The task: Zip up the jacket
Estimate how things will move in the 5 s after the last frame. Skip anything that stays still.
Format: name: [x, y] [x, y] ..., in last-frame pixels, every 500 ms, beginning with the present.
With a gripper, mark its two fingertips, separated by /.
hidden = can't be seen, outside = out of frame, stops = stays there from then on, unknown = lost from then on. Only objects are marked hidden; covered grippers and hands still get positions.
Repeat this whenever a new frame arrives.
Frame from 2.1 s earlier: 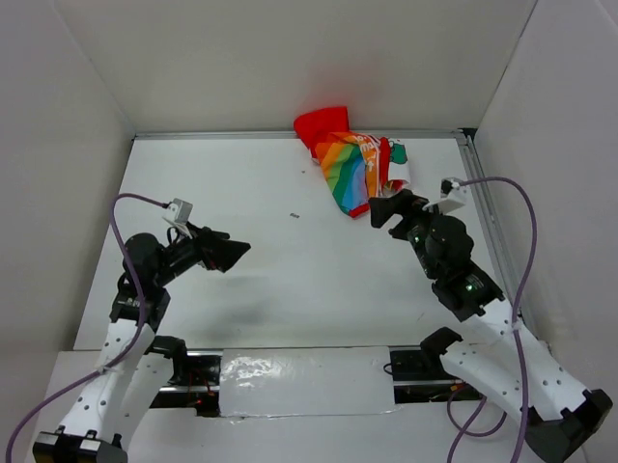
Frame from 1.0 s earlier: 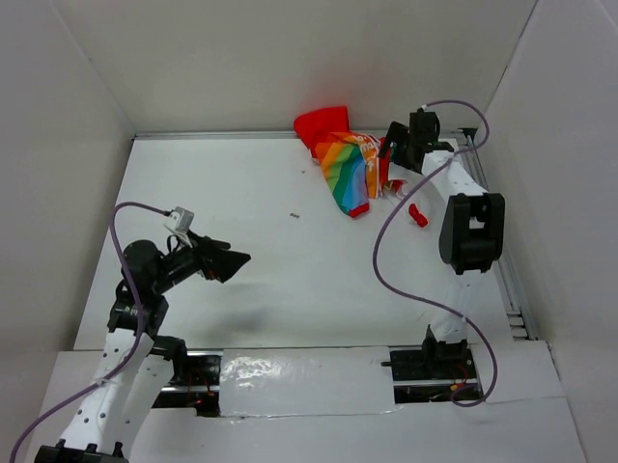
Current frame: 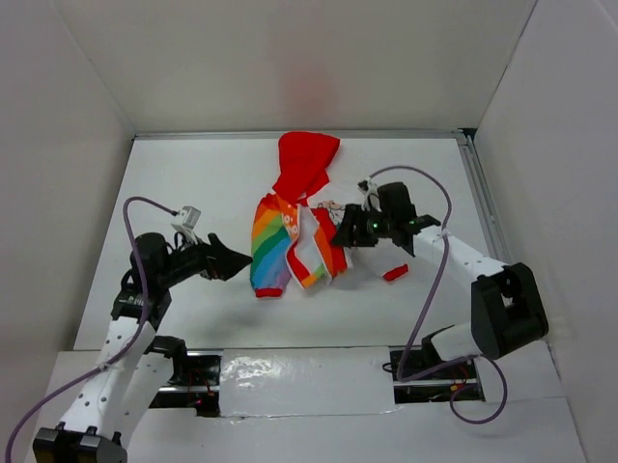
rainbow and white jacket with red hood: [313, 222] [311, 226] [311, 226] [310, 223] [306, 227] [301, 234] [301, 235] [301, 235] [303, 233] [304, 228] [294, 224]
robot's left gripper: [232, 252]/[250, 257] [260, 271]/[274, 273] [286, 273]/[299, 272] [289, 258]/[289, 258] [238, 253]/[238, 253] [261, 242]/[261, 242] [327, 241]/[350, 244] [242, 270]/[269, 262] [247, 275]/[248, 275] [228, 240]/[228, 240] [203, 221]/[203, 221]
robot's right gripper: [330, 242]/[343, 242] [334, 247]/[363, 247] [323, 258]/[353, 257] [350, 244]/[350, 244] [373, 241]/[373, 241] [352, 244]/[374, 248] [351, 246]/[377, 252] [329, 255]/[356, 257] [337, 245]/[347, 248] [326, 237]/[326, 237] [312, 252]/[327, 256]

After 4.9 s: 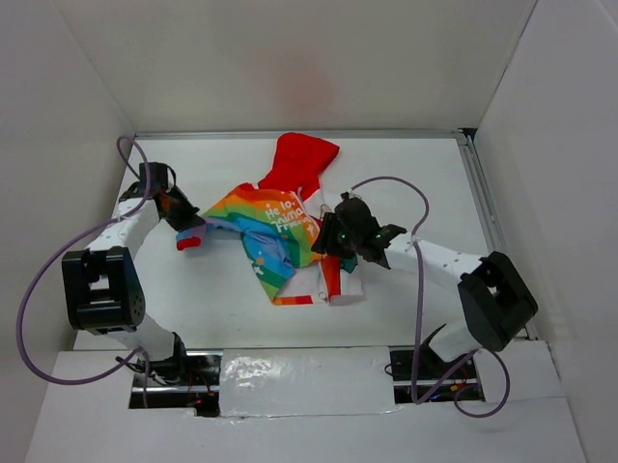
rainbow and white jacket with red hood: [295, 224] [293, 224] [293, 224] [287, 244] [286, 247] [289, 244] [294, 235] [296, 222] [296, 222] [295, 223] [285, 231]
robot's left gripper: [203, 221]/[203, 221] [205, 220]/[205, 220] [204, 221]/[204, 221] [185, 211]/[185, 211] [184, 223]/[203, 204] [252, 270]/[273, 262] [264, 266]/[286, 259] [268, 274]/[293, 269] [256, 277]/[283, 271] [272, 275]/[272, 275] [248, 316]/[253, 315]
robot's right gripper: [313, 248]/[327, 252] [306, 246]/[319, 249] [311, 252]/[311, 252] [312, 290]/[316, 290] [311, 280]/[337, 279] [350, 269]/[369, 275] [368, 232]/[368, 232] [344, 214]/[365, 220] [331, 234]/[352, 237] [314, 253]/[333, 256] [317, 245]/[335, 252]

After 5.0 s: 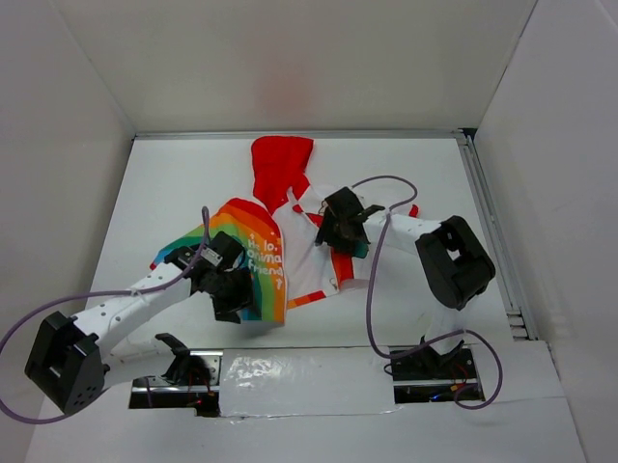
robot's left gripper: [241, 321]/[260, 313] [256, 306]/[287, 300] [265, 314]/[286, 312] [265, 316]/[294, 314] [274, 317]/[284, 316] [280, 306]/[280, 306] [286, 290]/[286, 290] [293, 288]/[293, 288] [292, 286]/[292, 286] [291, 287]/[291, 287] [285, 280]/[285, 280]
robot's right gripper: [317, 244]/[335, 251] [317, 239]/[337, 243] [322, 242]/[341, 247] [323, 246]/[342, 251] [325, 249]/[344, 254] [327, 249]/[346, 255] [332, 250]/[353, 251] [339, 272]/[360, 270] [343, 275]/[349, 274] [340, 275]/[340, 275] [312, 275]/[327, 273]

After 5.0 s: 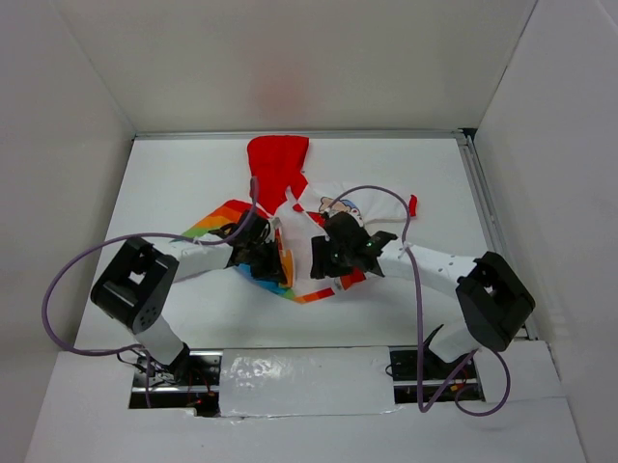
robot's left gripper: [285, 280]/[285, 280] [283, 278]/[283, 278] [282, 278]/[282, 278] [281, 277]/[281, 277] [278, 275]/[278, 275] [273, 272]/[273, 272] [272, 272]/[272, 272] [271, 271]/[271, 271] [269, 270]/[269, 270] [267, 254]/[267, 254] [262, 247]/[262, 247]
robot's right gripper: [312, 275]/[327, 273] [338, 269]/[362, 268] [337, 275]/[355, 274] [341, 270]/[344, 270] [350, 256]/[350, 256] [363, 258]/[367, 259] [357, 272]/[359, 273] [338, 291]/[354, 290] [344, 287]/[344, 287] [337, 248]/[337, 248] [343, 265]/[346, 266]

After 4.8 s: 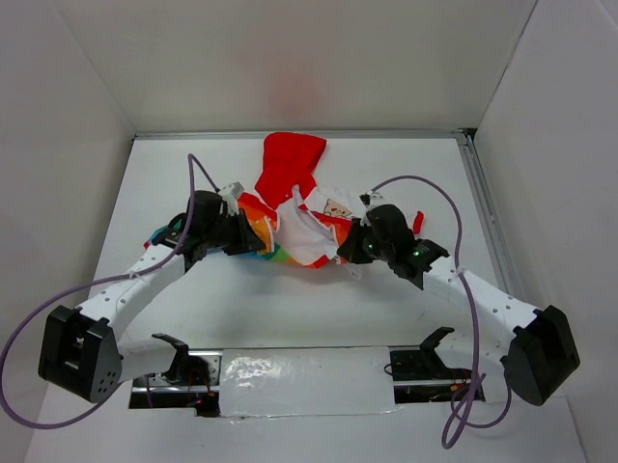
rainbow and white jacket with red hood: [289, 210] [289, 217] [289, 217] [288, 221] [289, 226] [289, 233] [290, 244] [295, 251] stops
robot's left gripper: [264, 245]/[264, 245] [259, 249]/[259, 249] [260, 255]/[260, 255] [264, 262]/[264, 262] [265, 253]/[265, 253] [270, 252]/[270, 252] [288, 244]/[288, 244] [294, 242]/[294, 242] stops
robot's right gripper: [339, 251]/[339, 251] [350, 284]/[352, 284] [341, 268]/[341, 268] [321, 260]/[321, 260] [299, 284]/[299, 284] [308, 256]/[308, 256] [312, 258]/[312, 258] [317, 229]/[317, 229] [310, 246]/[310, 246] [316, 242]/[316, 242] [316, 240]/[316, 240]

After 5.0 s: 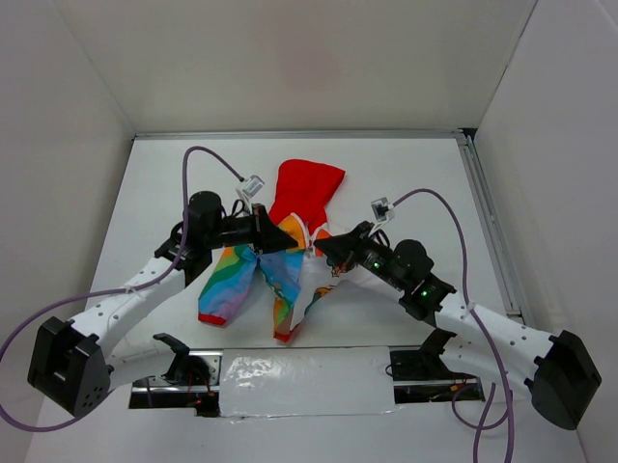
robot's left gripper: [297, 241]/[297, 241] [300, 247]/[300, 247] [301, 253]/[301, 253] [304, 260]/[305, 261] [304, 258]/[306, 262] [304, 259]/[306, 262] [306, 261]/[306, 261] [312, 277]/[312, 277] [311, 261]/[311, 261] [303, 255]/[303, 255] [302, 258]/[302, 258]
robot's right gripper: [316, 240]/[316, 240] [317, 238]/[317, 238] [318, 240]/[318, 240] [312, 246]/[312, 246] [310, 251]/[310, 251] [309, 254]/[309, 254] [310, 254]/[310, 254] [319, 250]/[319, 250] [315, 253]/[324, 251] [319, 266]/[342, 259] [310, 279]/[326, 274]

